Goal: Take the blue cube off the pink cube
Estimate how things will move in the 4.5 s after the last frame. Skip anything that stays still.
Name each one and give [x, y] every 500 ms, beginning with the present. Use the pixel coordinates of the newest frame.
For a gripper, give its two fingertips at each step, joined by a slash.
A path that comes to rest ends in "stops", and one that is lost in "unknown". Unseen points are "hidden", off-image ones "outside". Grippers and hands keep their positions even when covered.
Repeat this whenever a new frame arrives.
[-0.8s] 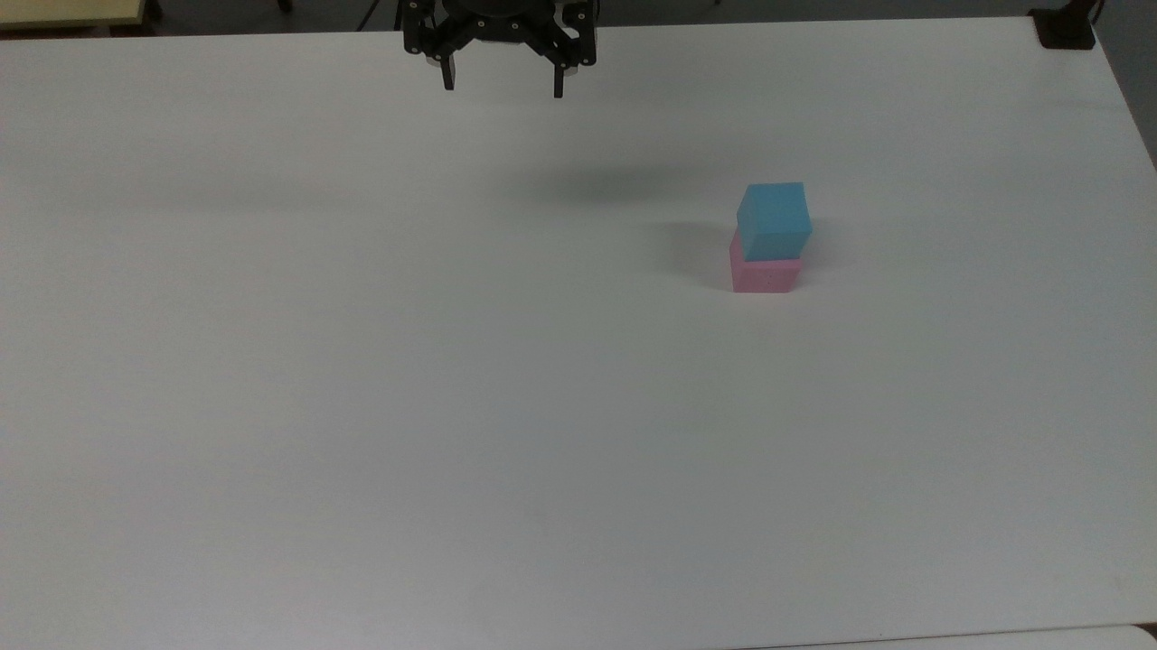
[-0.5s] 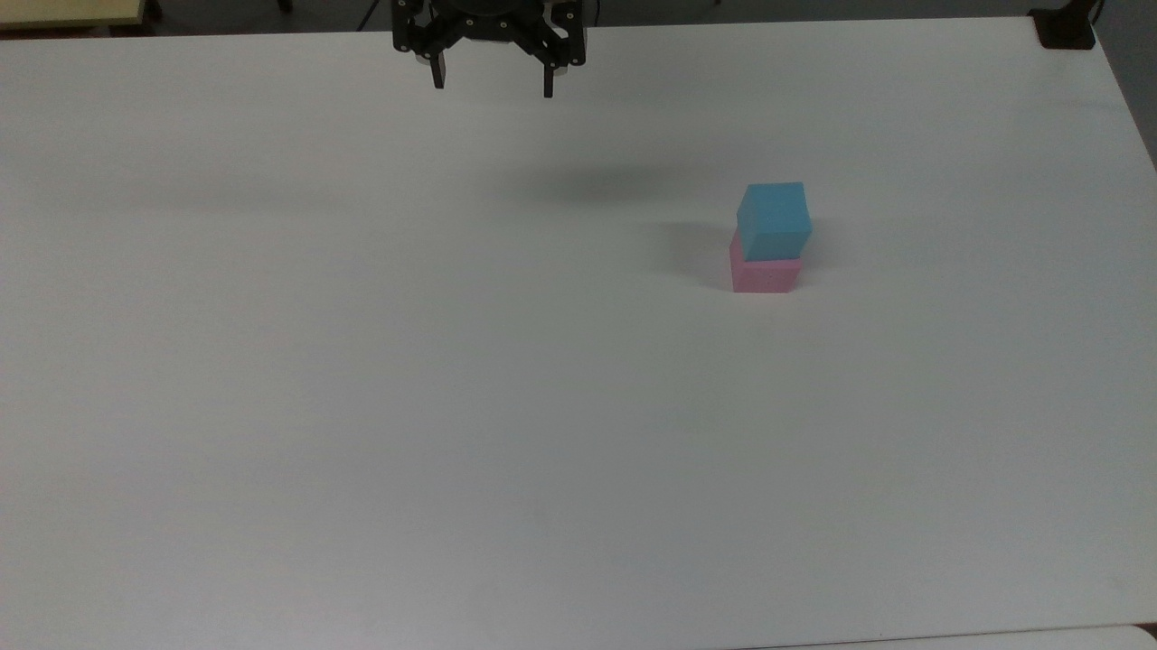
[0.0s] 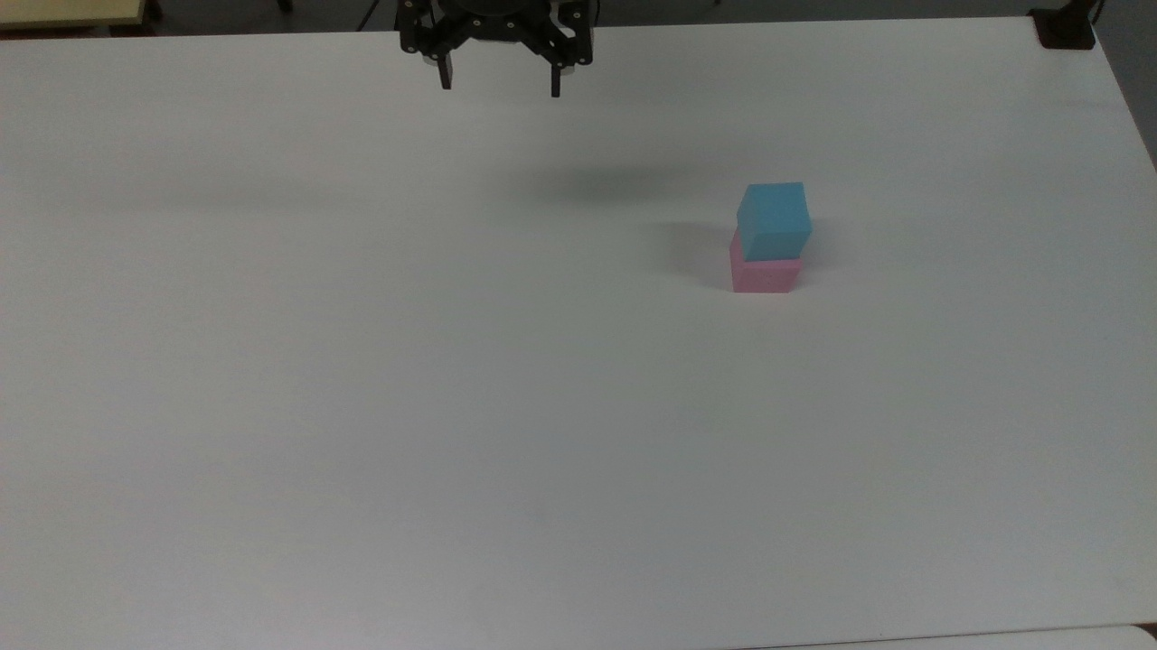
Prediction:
blue cube: [774, 220] [774, 220] [775, 220] [781, 220] [698, 254] [590, 310] [556, 321] stops
gripper: [447, 83]/[551, 93] [655, 130]/[749, 136] [739, 195]/[821, 196] [761, 214]/[810, 214] [678, 246]/[728, 245] [558, 302]/[606, 303] [511, 276]/[598, 280] [503, 145]/[601, 151] [426, 79]/[530, 93] unknown

